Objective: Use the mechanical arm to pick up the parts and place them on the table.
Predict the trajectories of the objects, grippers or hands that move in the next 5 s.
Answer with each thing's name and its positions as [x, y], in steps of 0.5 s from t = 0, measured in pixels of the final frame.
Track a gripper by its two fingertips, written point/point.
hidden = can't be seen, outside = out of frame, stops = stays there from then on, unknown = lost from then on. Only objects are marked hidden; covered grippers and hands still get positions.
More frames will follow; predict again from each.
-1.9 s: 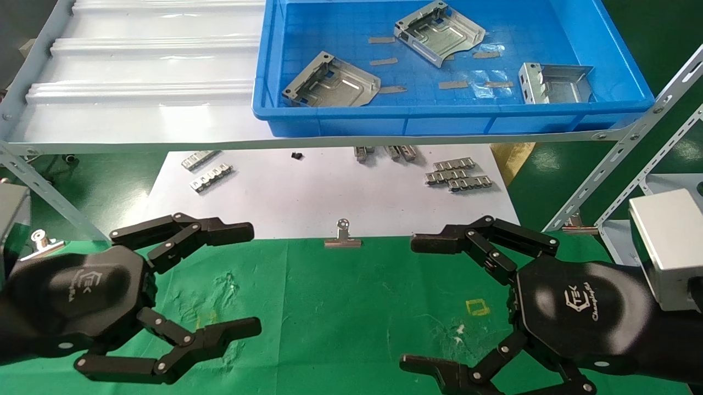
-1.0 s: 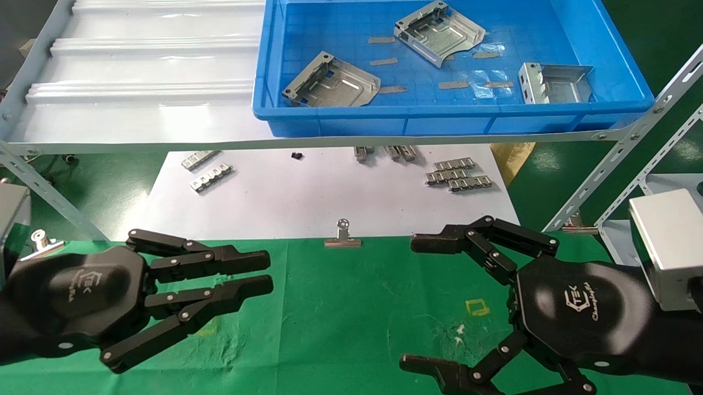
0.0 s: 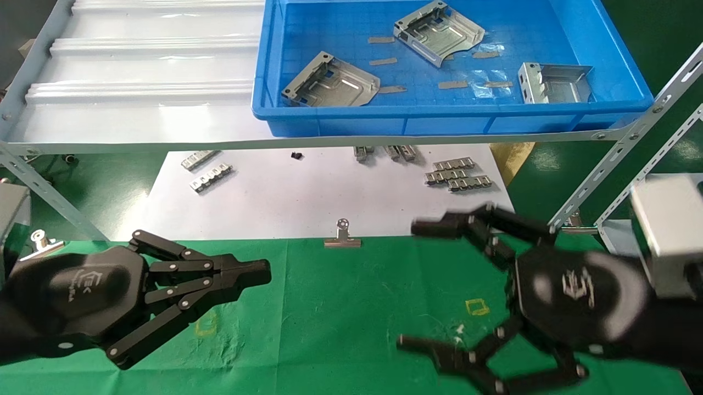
stamped metal bracket: [439, 33] [439, 33] [439, 33] [439, 33] [439, 33] [438, 33] [445, 15] [444, 13] [441, 50] [437, 95] [439, 153]
robot's left gripper: [279, 295]/[279, 290] [279, 295]/[279, 290] [279, 300]/[279, 284] [274, 320]/[275, 267] [264, 341]/[266, 252] [257, 352]/[260, 245] stops
robot's right gripper: [404, 284]/[417, 205] [390, 70]/[424, 33] [397, 54]/[432, 25] [405, 57]/[436, 35] [399, 62]/[418, 50] [402, 59]/[408, 55] [412, 39]/[413, 37] [412, 50]/[414, 48] [414, 95]/[415, 93] [422, 140]/[422, 137] [431, 222]/[430, 219]

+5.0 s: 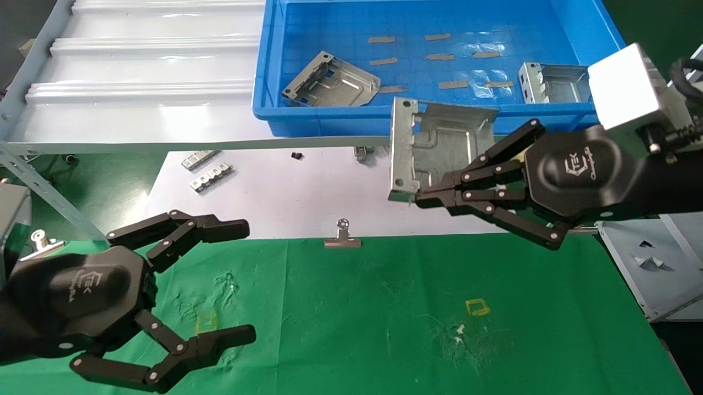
stamped metal bracket: [439, 153] [465, 266] [481, 325] [480, 301] [479, 293] stops
robot's right gripper: [431, 222]/[430, 219] [463, 356]/[462, 352] [484, 367]/[483, 365] [478, 344]/[477, 342] [485, 337]/[484, 335] [489, 329]/[485, 317] [470, 310]/[463, 276] [459, 309]/[453, 258] [427, 323]/[424, 266] [403, 331]/[404, 266] [399, 340]/[403, 265]

